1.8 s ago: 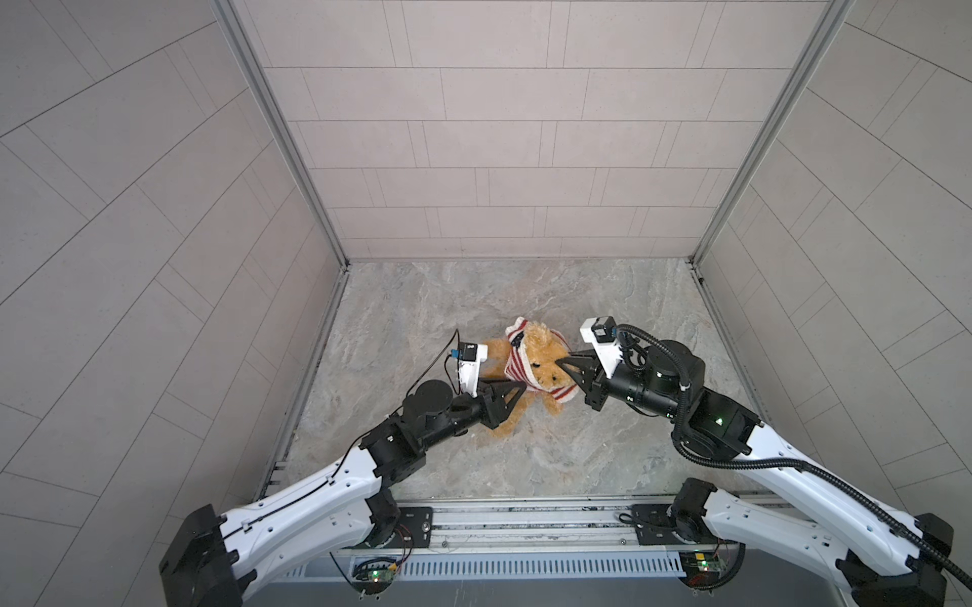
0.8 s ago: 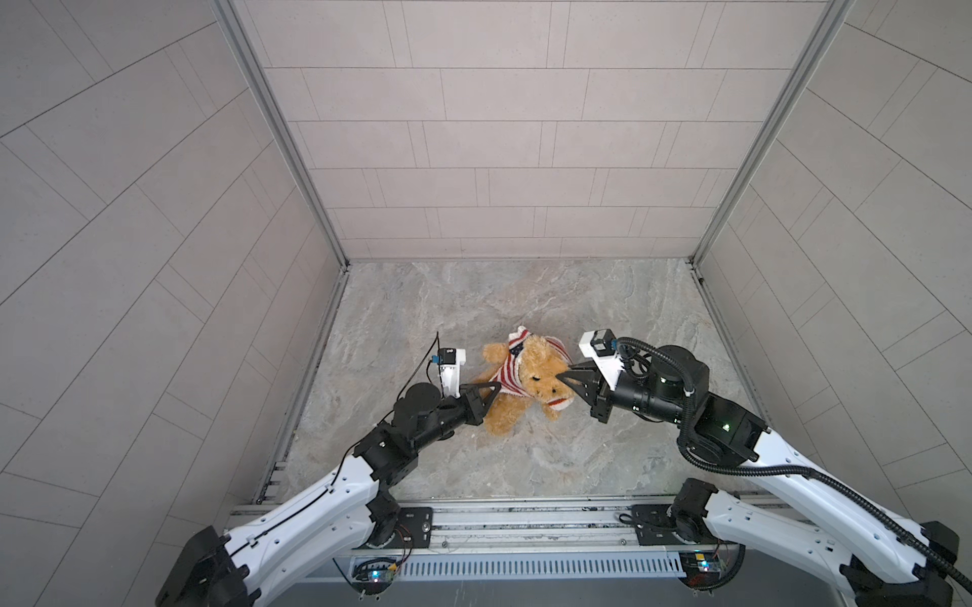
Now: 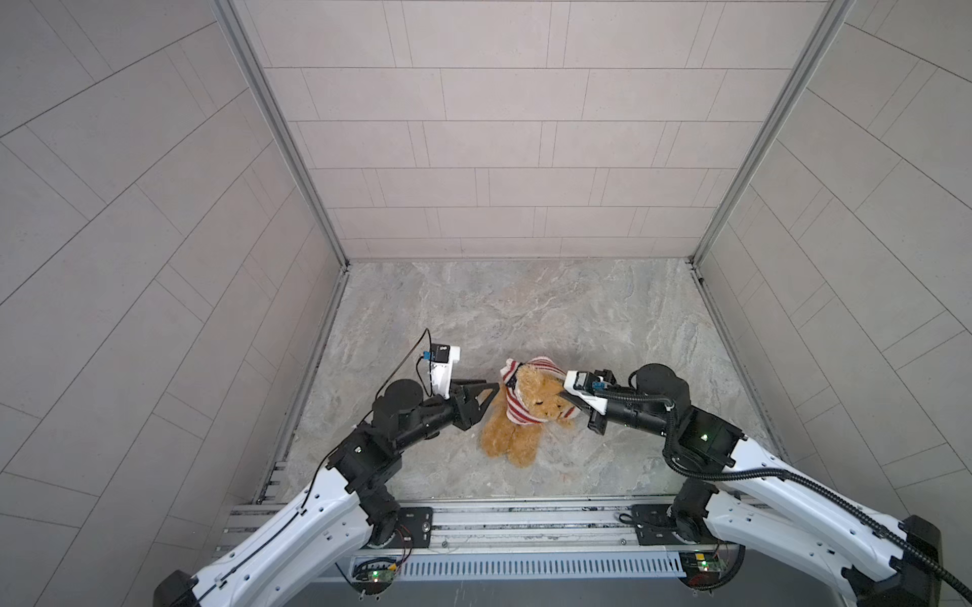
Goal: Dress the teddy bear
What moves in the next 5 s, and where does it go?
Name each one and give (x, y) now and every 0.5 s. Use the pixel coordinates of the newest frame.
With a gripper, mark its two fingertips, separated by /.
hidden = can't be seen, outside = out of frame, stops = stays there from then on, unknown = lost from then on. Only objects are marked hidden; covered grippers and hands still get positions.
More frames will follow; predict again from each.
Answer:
brown teddy bear: (525, 411) (522, 414) (520, 416) (523, 420) (526, 417) (521, 407) (519, 410) (516, 410) (480, 361) (469, 348) (484, 375)
red and white striped sweater: (528, 392) (525, 393) (524, 394) (520, 404) (514, 408) (507, 398) (506, 401) (510, 404) (474, 352) (471, 340) (505, 371)
left gripper: (498, 384)/(498, 390) (504, 373)/(504, 379) (502, 375)/(500, 378) (492, 382)/(491, 385) (483, 388)/(482, 393) (488, 383)/(488, 390) (503, 385)/(502, 392) (506, 379)/(507, 385) (476, 336)/(479, 346) (483, 352)/(487, 362) (514, 400)/(517, 409)
right gripper: (559, 390)/(562, 396) (556, 393)/(559, 401) (556, 393)/(559, 401) (560, 392)/(562, 400) (562, 389)/(563, 397) (553, 386)/(555, 394) (548, 390)/(550, 397) (543, 390)/(545, 397) (552, 365)/(555, 371) (560, 361)/(562, 367) (556, 378)/(557, 386)

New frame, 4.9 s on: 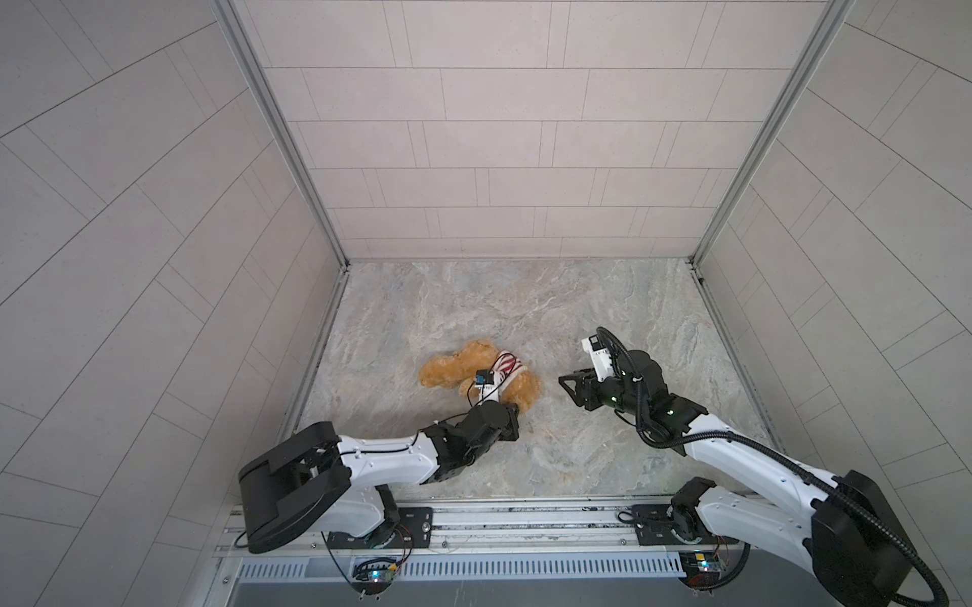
brown teddy bear: (484, 375) (484, 373) (491, 378) (486, 385) (489, 385) (489, 385) (495, 395) (504, 404) (507, 408) (508, 407) (517, 402)
red and white striped sweater: (504, 372) (507, 370) (495, 376) (506, 378) (505, 379) (502, 382) (506, 395) (512, 403) (513, 407) (513, 405) (526, 402)
left gripper: (512, 401)/(516, 410) (522, 398)/(521, 407) (512, 366)/(506, 376) (507, 388)/(506, 399) (507, 398)/(505, 409) (502, 397)/(499, 407) (496, 388)/(493, 397) (499, 386)/(495, 395) (499, 385)/(496, 395) (499, 383)/(496, 392) (507, 385)/(504, 393)
right gripper: (559, 376)/(560, 384) (542, 387)/(544, 393) (535, 388)/(538, 395) (530, 392)/(533, 398) (521, 402)/(524, 409) (523, 396)/(526, 404) (531, 404)/(534, 411) (538, 412)/(541, 420) (536, 413)/(539, 421) (535, 408)/(538, 415) (551, 405)/(554, 413)

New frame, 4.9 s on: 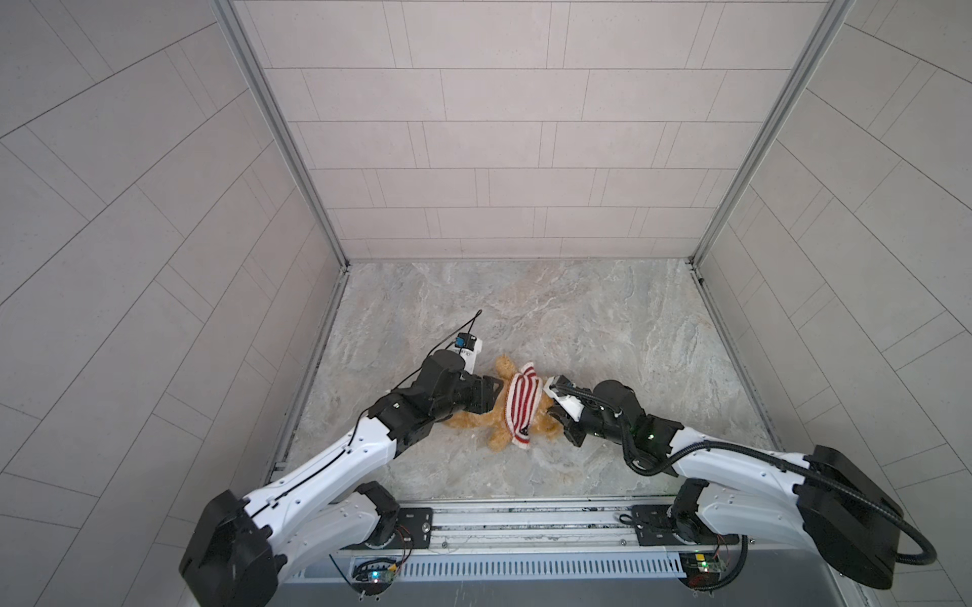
brown teddy bear: (513, 404) (532, 398) (527, 407) (524, 406) (523, 405) (525, 404) (521, 399) (517, 394) (518, 392) (523, 392) (531, 387)
red and white striped sweater: (522, 404) (541, 398) (534, 406) (526, 403) (519, 400) (515, 399) (510, 395) (508, 389) (510, 387) (515, 387) (523, 387)
left gripper: (503, 381)/(500, 390) (522, 401)/(519, 407) (525, 382)/(521, 389) (510, 374)/(507, 381) (497, 369)/(494, 376) (489, 375)/(486, 382) (484, 381)/(481, 388) (495, 395)/(491, 402) (508, 400)/(505, 408) (513, 406)/(509, 414) (503, 410)/(500, 418)
right gripper: (547, 407)/(550, 414) (568, 399)/(571, 408) (562, 413)/(566, 422) (560, 414)/(565, 424) (559, 415)/(563, 424) (557, 410)/(561, 419) (552, 404)/(557, 414) (548, 396)/(552, 406) (549, 393)/(552, 402) (554, 392)/(556, 401) (571, 388)/(571, 396)

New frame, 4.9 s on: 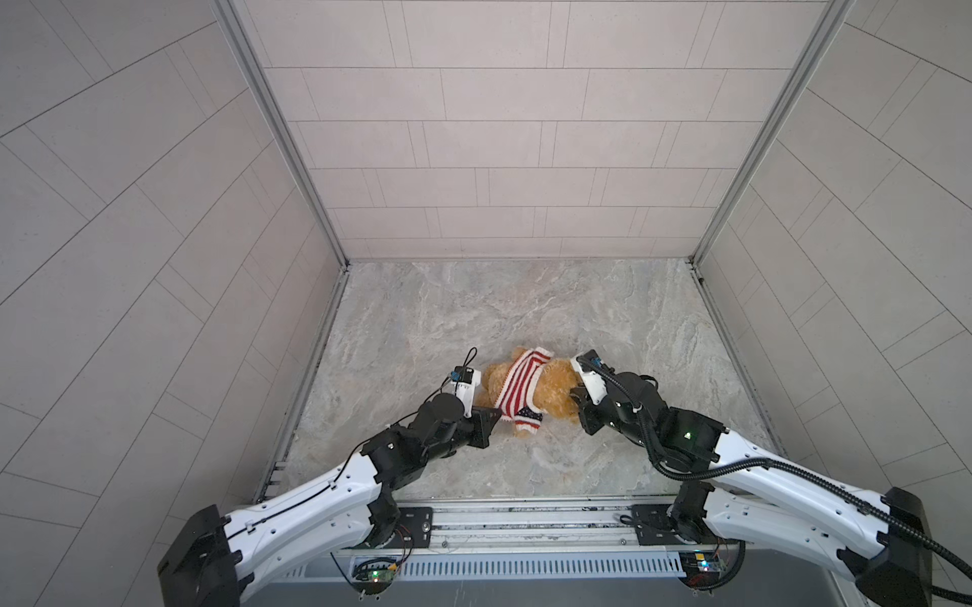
left gripper: (501, 410)/(498, 417) (509, 413)/(506, 420) (518, 416)/(515, 424) (511, 419)/(508, 426) (499, 415)/(497, 422) (507, 411)/(504, 419) (521, 409)/(518, 417) (514, 403)/(511, 411) (509, 405)/(518, 424) (514, 404)/(542, 436) (519, 395)/(562, 435)

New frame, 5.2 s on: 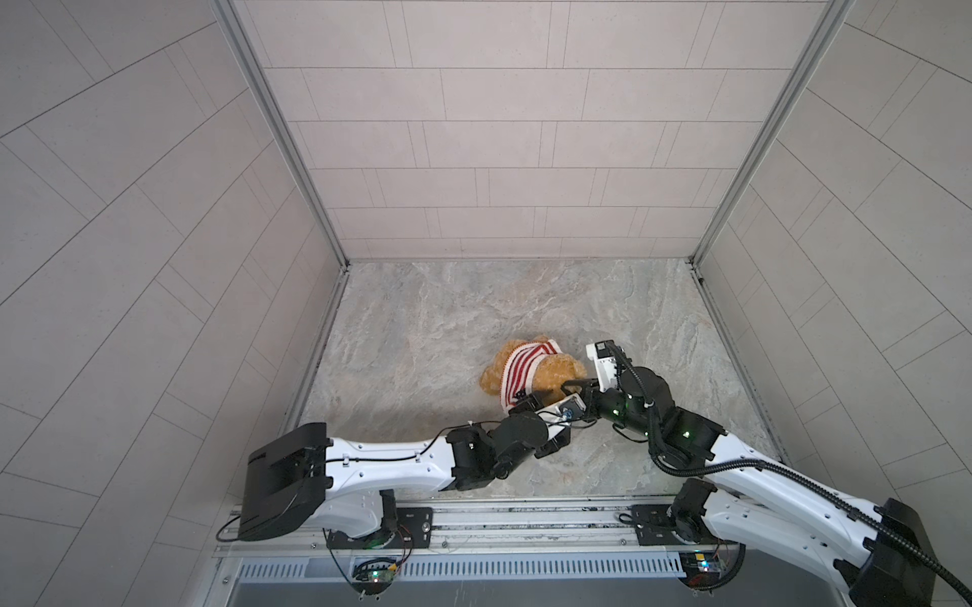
left gripper: (521, 392)/(569, 434) (521, 392)/(566, 431) (521, 393)/(557, 436) (529, 399)/(541, 431) (536, 404)/(527, 428) (534, 404)/(525, 428) (517, 397)/(515, 416) (483, 386)/(497, 393) (508, 392)/(512, 398) (514, 382)/(519, 389) (516, 382)/(516, 387)
right gripper: (563, 381)/(563, 388) (563, 382)/(563, 388) (565, 382)/(565, 388) (565, 393)/(552, 412) (561, 402)/(539, 430) (546, 408)/(539, 426) (548, 405)/(553, 416) (563, 389)/(566, 395) (560, 379)/(563, 385) stops

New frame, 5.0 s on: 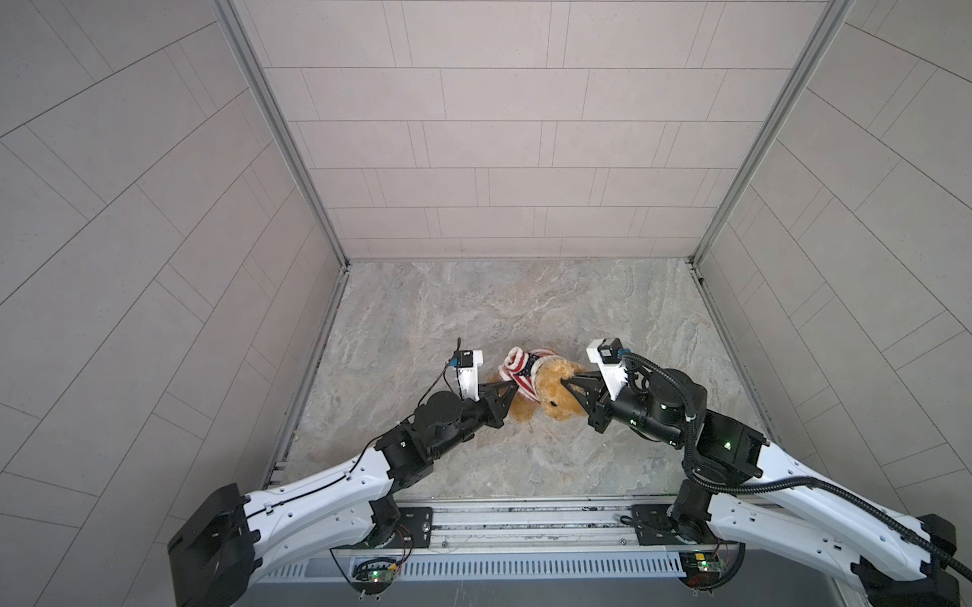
brown teddy bear: (541, 387) (536, 390) (538, 393) (539, 389) (541, 387) (541, 387) (544, 386) (553, 384) (563, 381) stops
red and white striped sweater: (524, 373) (518, 376) (519, 378) (522, 374) (524, 373) (525, 373) (529, 373) (538, 373) (547, 372) (552, 371) (556, 369)
left gripper: (516, 382)/(516, 387) (506, 381)/(506, 385) (509, 384)/(509, 388) (514, 383)/(514, 388) (516, 384)/(516, 389) (511, 386)/(510, 391) (512, 384)/(510, 390) (523, 378)/(521, 385) (535, 372)/(532, 381) (541, 366)/(538, 375) (545, 360)/(542, 369)
right gripper: (560, 378)/(562, 384) (566, 382)/(568, 387) (566, 382)/(568, 387) (565, 380)/(566, 385) (567, 380)/(569, 384) (570, 380)/(571, 385) (574, 377)/(575, 382) (581, 368)/(581, 374) (587, 359)/(588, 366) (589, 366)/(589, 374) (591, 382)/(591, 390)

